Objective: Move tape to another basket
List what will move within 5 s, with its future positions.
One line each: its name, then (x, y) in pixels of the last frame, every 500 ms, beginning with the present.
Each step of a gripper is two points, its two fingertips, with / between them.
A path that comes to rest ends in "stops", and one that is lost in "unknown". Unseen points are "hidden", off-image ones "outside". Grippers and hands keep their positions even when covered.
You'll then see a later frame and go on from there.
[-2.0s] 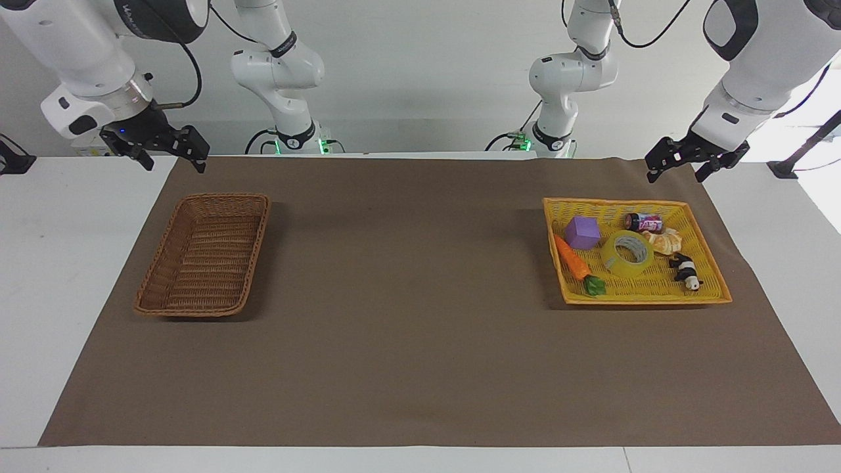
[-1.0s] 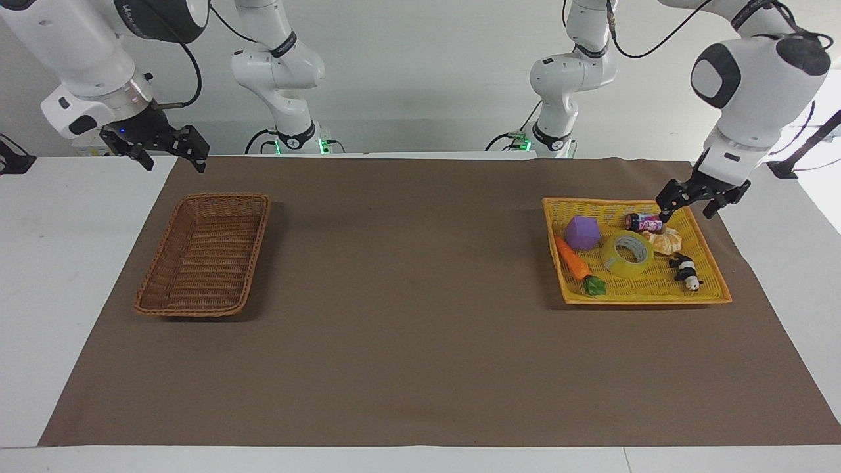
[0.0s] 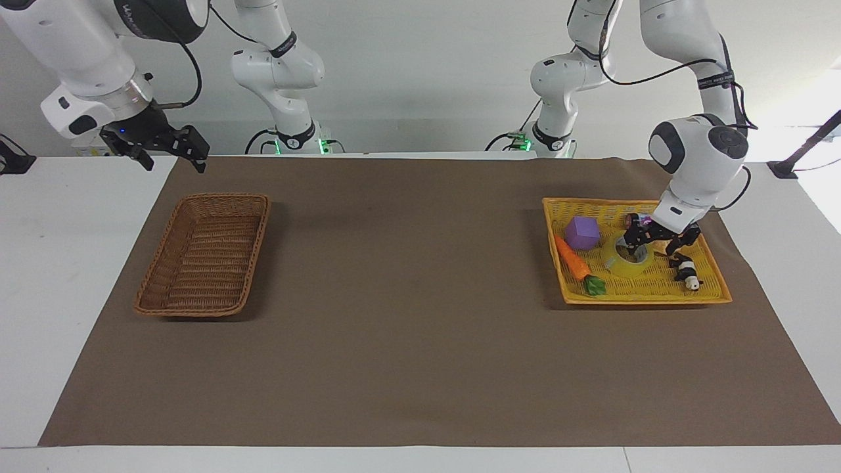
yellow tape roll: (627, 254) (627, 254) (628, 254) (590, 246) (463, 213) (434, 205) (435, 208) (437, 210) stops
robot's left gripper: (633, 253)/(668, 253) (627, 259)/(659, 263) (632, 267)/(645, 269) (636, 260)/(646, 261) (472, 222)/(481, 224) (445, 215)/(454, 217) (446, 219)/(455, 220) (448, 220)/(457, 222) stops
robot's right gripper: (152, 166)/(200, 169) (152, 166)/(200, 169) (152, 166)/(200, 169) (152, 166)/(200, 169) (152, 166)/(200, 169) (207, 178)/(249, 167) (302, 184)/(336, 165) (359, 204)/(386, 183) (396, 232)/(415, 213) (403, 227)/(421, 210) (410, 221)/(428, 203)

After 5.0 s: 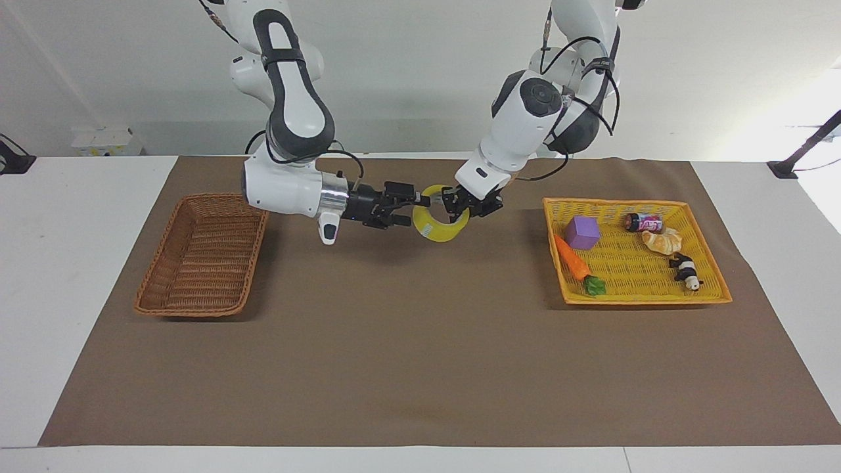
yellow tape roll: (440, 213) (440, 213) (440, 213) (432, 216) (382, 226) (286, 224) (226, 227) (216, 231) (219, 238) (221, 242) (223, 245)
robot's left gripper: (452, 223)/(460, 224) (452, 223)/(460, 224) (451, 223)/(461, 224) (495, 198)/(532, 200) (635, 217)/(674, 213) (686, 214)/(725, 210) (677, 207)/(716, 205) (681, 185)/(728, 179) stops
robot's right gripper: (410, 221)/(428, 203) (417, 218)/(431, 204) (420, 216)/(430, 206) (415, 219)/(425, 209) (366, 229)/(376, 218) (266, 229)/(273, 218) (200, 233)/(206, 221) (196, 235)/(200, 222) (202, 242)/(207, 230) (203, 246)/(209, 234) (206, 250)/(213, 237)

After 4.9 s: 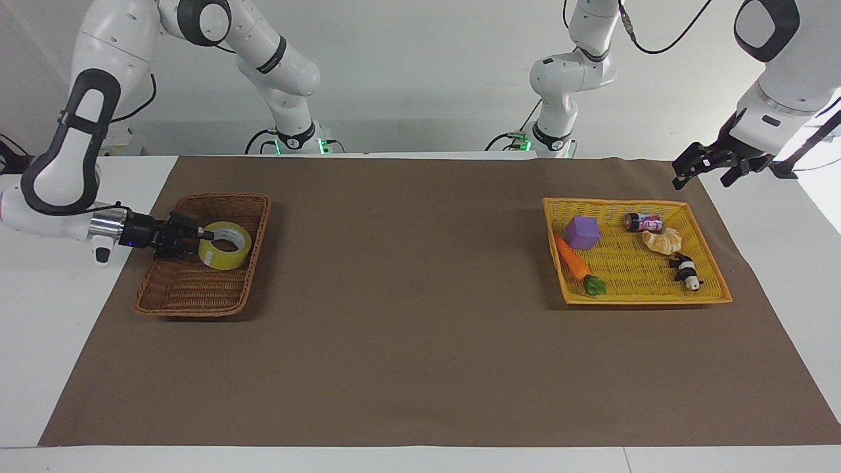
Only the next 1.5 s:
yellow tape roll: (225, 244) (217, 249) (215, 257) (214, 259)
robot's right gripper: (207, 249)/(213, 238) (200, 255)/(213, 233) (174, 255)/(202, 228) (174, 224)/(217, 205)

